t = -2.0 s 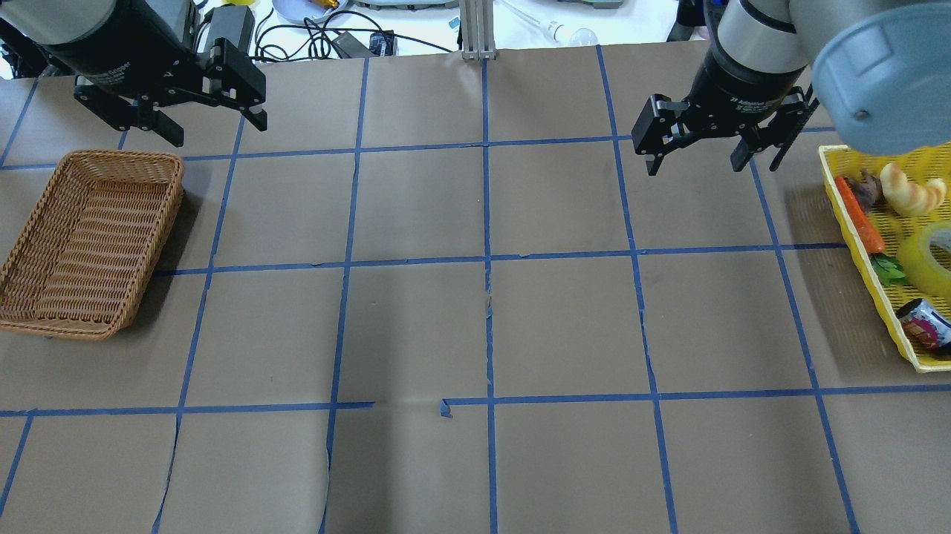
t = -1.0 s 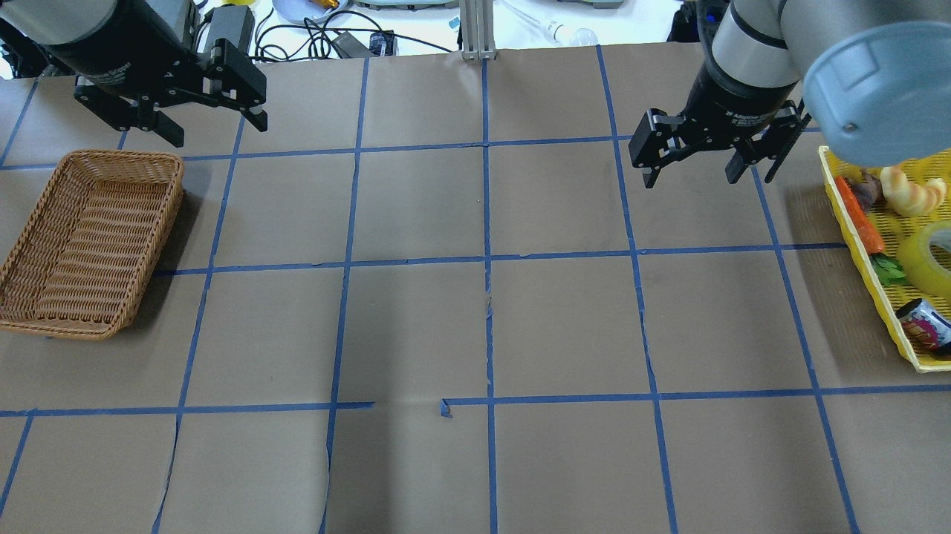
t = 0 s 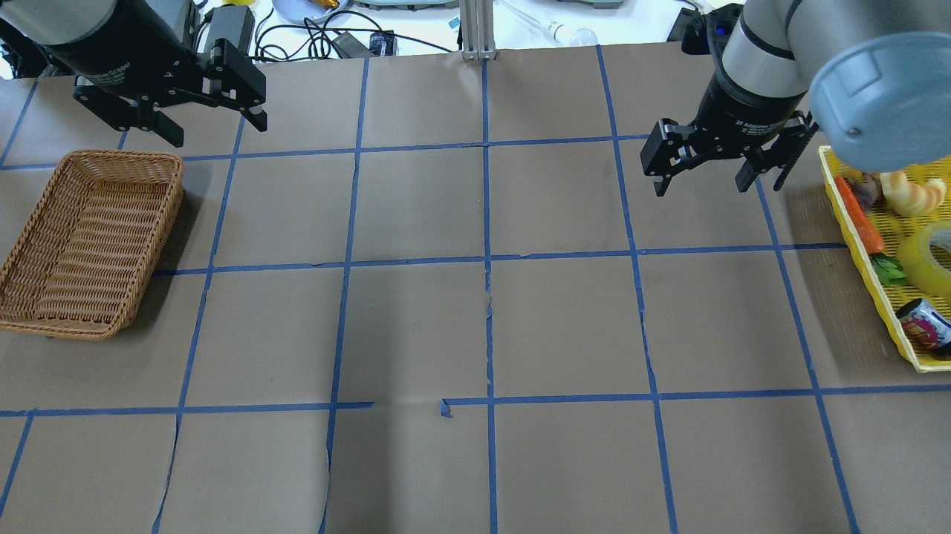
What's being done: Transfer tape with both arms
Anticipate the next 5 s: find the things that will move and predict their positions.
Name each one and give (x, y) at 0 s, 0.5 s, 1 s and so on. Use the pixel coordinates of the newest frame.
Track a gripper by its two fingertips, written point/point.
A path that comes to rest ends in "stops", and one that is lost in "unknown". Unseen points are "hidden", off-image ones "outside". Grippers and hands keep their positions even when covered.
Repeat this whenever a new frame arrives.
robot's right gripper: (661, 189)/(736, 186) (668, 185)/(743, 184) (664, 185)/(739, 183) (660, 186)/(734, 184) (658, 172)/(730, 169) (727, 143)/(799, 146) (840, 157)/(909, 173) (879, 181)/(945, 200) (899, 204)/outside (893, 220)/outside (892, 233)/(944, 246)

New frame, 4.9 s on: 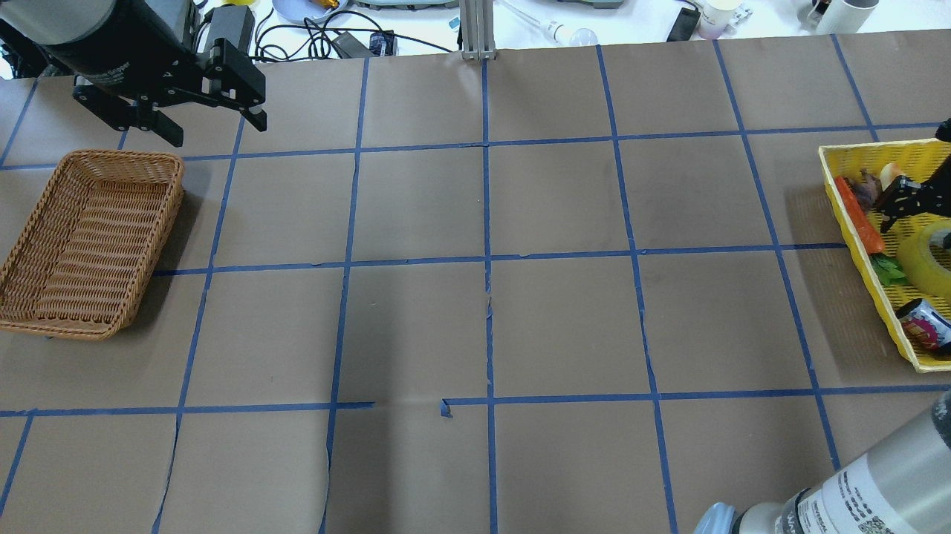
yellow tape roll: (933, 260) (934, 255) (948, 237) (817, 220) (685, 203) (566, 192) (524, 216) (487, 238) stops
robot's left gripper: (185, 140)/(262, 124) (185, 140)/(261, 124) (185, 140)/(262, 124) (185, 140)/(261, 124) (185, 140)/(261, 124) (185, 140)/(261, 124) (177, 144)/(254, 130) (174, 147)/(252, 133) (173, 146)/(251, 135) (237, 145)/(305, 127) (359, 170)/(417, 154)
robot's right gripper: (890, 230)/(946, 245) (914, 243)/(935, 248) (941, 224)/outside (872, 146)/(888, 150) (662, 134)/(675, 140) (529, 176)/(539, 182) (474, 207)/(483, 213) (460, 215)/(470, 222) (477, 164)/(524, 189) (589, 101)/(653, 119) (612, 123)/(682, 129)

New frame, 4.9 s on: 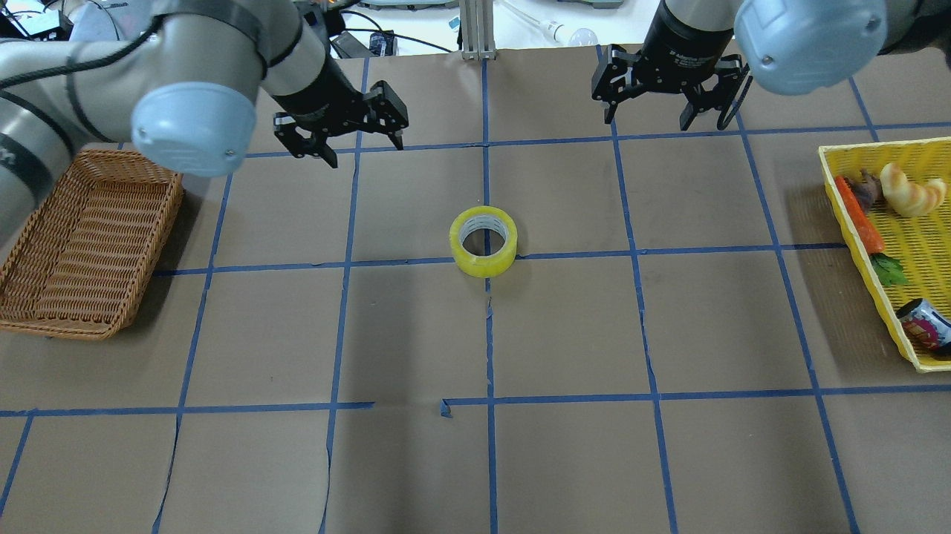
yellow tape roll: (484, 242) (484, 242) (484, 242) (484, 242) (484, 242) (487, 242) (484, 229) (402, 195) (284, 183) (167, 196) (103, 220)
robot's left gripper: (335, 160)/(394, 143) (388, 196)/(445, 184) (398, 210)/(453, 199) (405, 220)/(458, 211) (424, 222)/(472, 214) (446, 228)/(481, 223) (456, 228)/(468, 226) (386, 196)/(398, 194) (222, 174)/(234, 174) (99, 196)/(110, 198) (73, 208)/(82, 211)
robot's right gripper: (610, 116)/(680, 124) (613, 129)/(683, 133) (614, 134)/(685, 138) (613, 138)/(684, 142) (612, 141)/(682, 145) (612, 146)/(682, 150) (613, 147)/(683, 151) (613, 157)/(682, 161) (614, 157)/(683, 161) (614, 151)/(683, 155) (615, 137)/(684, 141)

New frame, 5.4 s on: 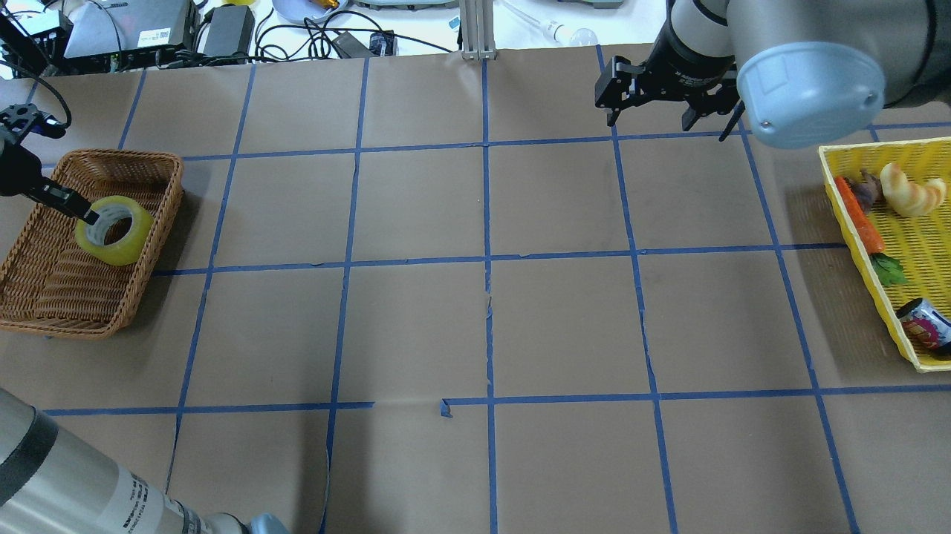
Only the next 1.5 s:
robot's left gripper: (79, 214)/(91, 218) (59, 194)/(101, 206) (112, 161)/(164, 165) (206, 150)/(270, 147)
robot's right gripper: (613, 120)/(682, 125) (614, 129)/(683, 134) (634, 132)/(707, 134) (644, 132)/(720, 132)

